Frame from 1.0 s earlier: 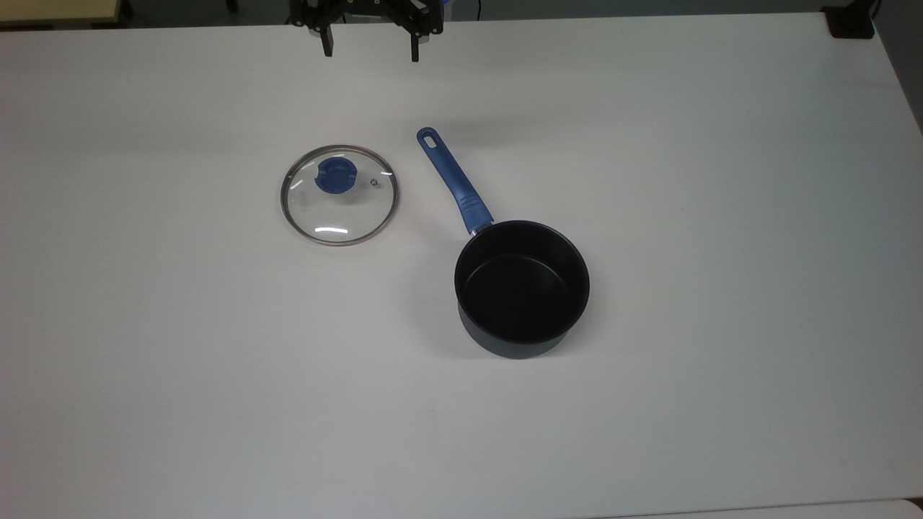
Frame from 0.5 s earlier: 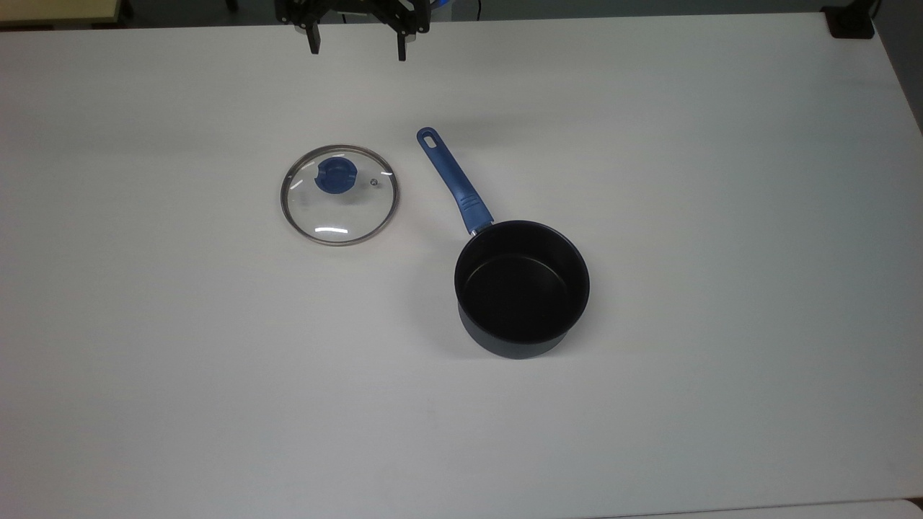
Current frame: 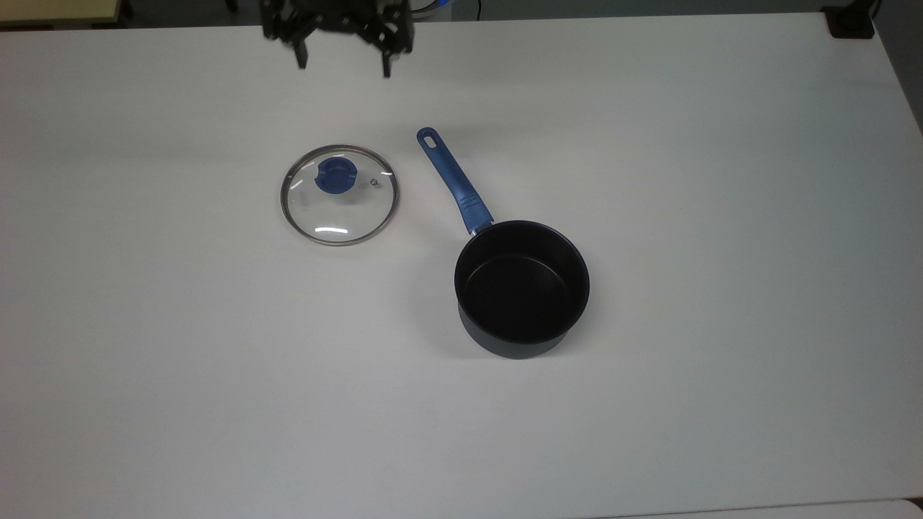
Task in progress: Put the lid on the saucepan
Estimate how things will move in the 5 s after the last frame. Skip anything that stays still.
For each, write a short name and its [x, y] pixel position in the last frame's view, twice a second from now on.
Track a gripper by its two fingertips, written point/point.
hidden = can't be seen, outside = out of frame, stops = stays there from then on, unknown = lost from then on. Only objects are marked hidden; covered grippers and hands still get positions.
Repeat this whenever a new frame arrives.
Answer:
glass lid with blue knob: [339, 192] [339, 192] [339, 192] [337, 192] [329, 186] [335, 176] [415, 209] [479, 236] [503, 257] [521, 275] [525, 275]
gripper: [308, 61]/[384, 69] [286, 118]/[354, 128] [299, 165]/[359, 174] [310, 173]/[358, 180] [312, 174]/[351, 180] [291, 146]/[335, 157] [402, 188]/[445, 204] [461, 212]/[503, 229] [484, 233]/[525, 252] [502, 250]/[543, 269] [508, 253]/[549, 272]

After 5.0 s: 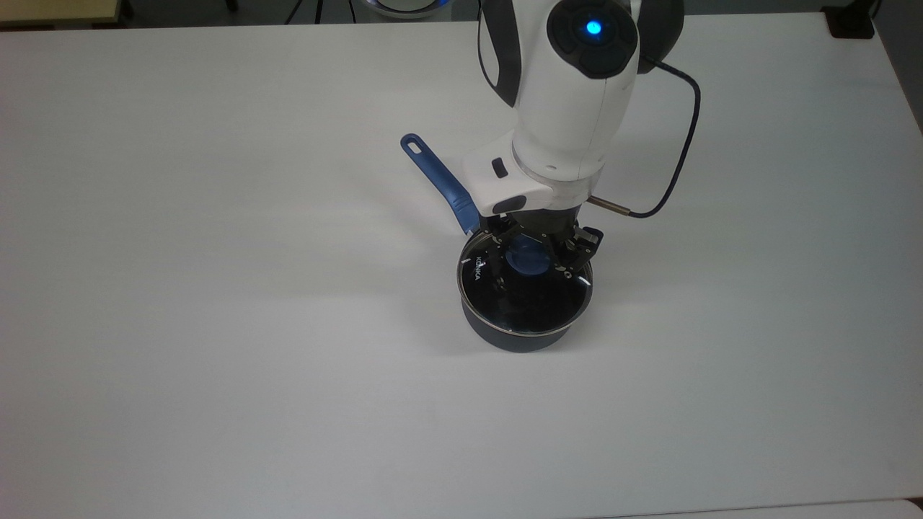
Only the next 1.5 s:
gripper: [508, 253]/[549, 271] [509, 240]/[551, 260] [506, 232]/[556, 256] [503, 217]/[572, 238]

